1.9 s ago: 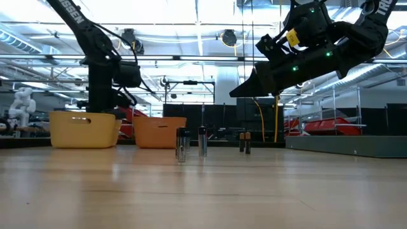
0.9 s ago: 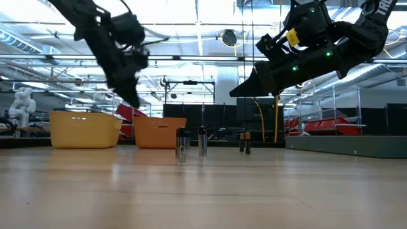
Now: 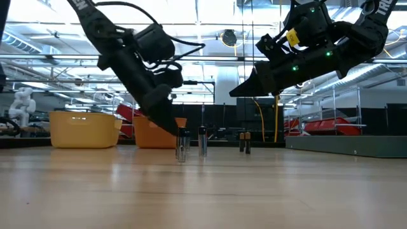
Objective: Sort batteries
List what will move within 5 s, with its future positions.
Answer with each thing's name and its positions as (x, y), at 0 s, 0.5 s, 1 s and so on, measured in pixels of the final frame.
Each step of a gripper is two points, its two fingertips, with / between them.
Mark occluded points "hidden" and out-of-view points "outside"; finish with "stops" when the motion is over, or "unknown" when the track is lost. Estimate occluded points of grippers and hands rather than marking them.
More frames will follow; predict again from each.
silver and black battery: (188, 141) (188, 141) (176, 132) (150, 114) (130, 99) hidden hidden hidden hidden hidden hidden
robot's left gripper: (177, 135)/(179, 135) (185, 138)/(188, 138) (191, 141)/(194, 142) (188, 114)/(189, 114) (117, 103)/(118, 103) (106, 127)/(107, 128) (101, 136)/(102, 137) (103, 136)/(107, 138) (148, 100)/(150, 99) (168, 119)/(164, 115) (173, 134)/(166, 132)

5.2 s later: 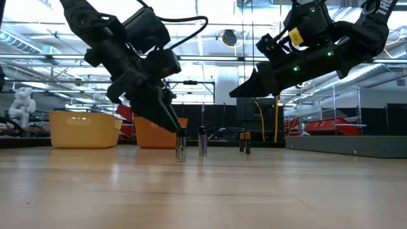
silver and black battery: (203, 141) (203, 141) (203, 141) (203, 141) (203, 141) (203, 141) (203, 141) (203, 141) (202, 141) (182, 119) (150, 93)
robot's left gripper: (179, 131)/(174, 132) (191, 136)/(186, 138) (199, 127)/(192, 128) (204, 120)/(198, 121) (211, 120)/(205, 121) (215, 130)/(209, 132) (215, 129)/(209, 131) (214, 140)/(208, 142) (212, 141)/(210, 142) (200, 113)/(199, 113) (153, 91)/(155, 93)
robot's right gripper: (231, 94)/(234, 94) (241, 86)/(244, 86) stops

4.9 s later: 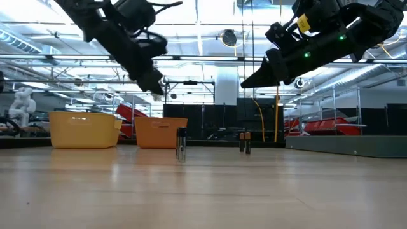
silver and black battery: (156, 90) (126, 107) hidden hidden hidden hidden hidden hidden hidden hidden hidden
robot's left gripper: (164, 92)/(165, 93) (127, 109)/(129, 111) (106, 119)/(107, 120) (103, 131)/(105, 132) (101, 140)/(103, 141) (105, 135)/(108, 138) (128, 112)/(131, 113) (159, 83)/(158, 80) (161, 93)/(156, 89) (167, 124)/(162, 121) (173, 138)/(168, 136)

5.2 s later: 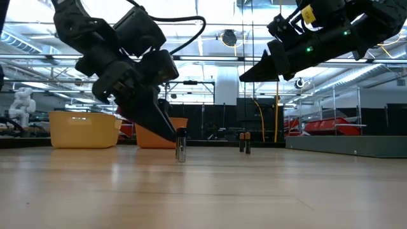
silver and black battery: (179, 143) (179, 143) (179, 143) (179, 143) (182, 135) (149, 102) hidden hidden hidden hidden hidden
robot's left gripper: (177, 140)/(172, 139) (180, 140)/(176, 138) (186, 133)/(182, 132) (186, 133)/(182, 132) (185, 131)/(184, 131) (161, 88)/(161, 88) (118, 96)/(118, 97) (105, 130)/(105, 131) (105, 126)/(108, 129) (140, 106)/(141, 107) (167, 101)/(161, 101)

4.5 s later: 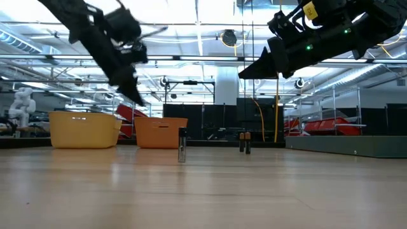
silver and black battery: (182, 144) (182, 144) (182, 144) (182, 144) (164, 126) (141, 104) hidden hidden hidden hidden hidden
robot's left gripper: (140, 106)/(141, 107) (167, 101)/(161, 101) (180, 129)/(165, 128) (197, 134)/(183, 134) (193, 147)/(191, 147) (149, 104)/(150, 105) (100, 121)/(102, 124) (103, 127)/(105, 131) (138, 81)/(142, 84) (151, 83)/(154, 84) (155, 78)/(158, 78)
robot's right gripper: (240, 76)/(243, 76) (240, 77)/(243, 77) (240, 76)/(243, 77) (240, 76)/(243, 77) (240, 76)/(243, 77) (240, 76)/(243, 77) (240, 73)/(242, 74) (240, 72)/(242, 73) (239, 103)/(243, 103) (239, 127)/(245, 126) (241, 143)/(244, 141)

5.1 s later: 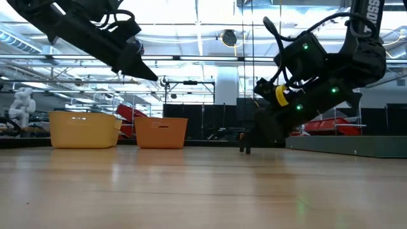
copper-top black battery: (248, 143) (203, 107) (174, 105) hidden hidden hidden hidden hidden hidden hidden hidden
robot's left gripper: (155, 78)/(158, 79) (155, 78)/(157, 79) (147, 58)/(151, 61) (140, 63)/(142, 63) (133, 66)/(136, 66) (130, 75)/(132, 76) (130, 82)/(132, 82) (132, 81)/(134, 80) (136, 73)/(138, 72) (138, 68)/(140, 67) (138, 67)/(140, 66)
robot's right gripper: (241, 144)/(242, 143) (201, 106)/(201, 107) (159, 102)/(160, 102) (159, 116)/(160, 116) (163, 126)/(166, 127) (165, 100)/(170, 101) (175, 113)/(178, 112) (212, 113)/(216, 112) (234, 130)/(239, 129) (234, 133)/(239, 132) (237, 148)/(239, 147)

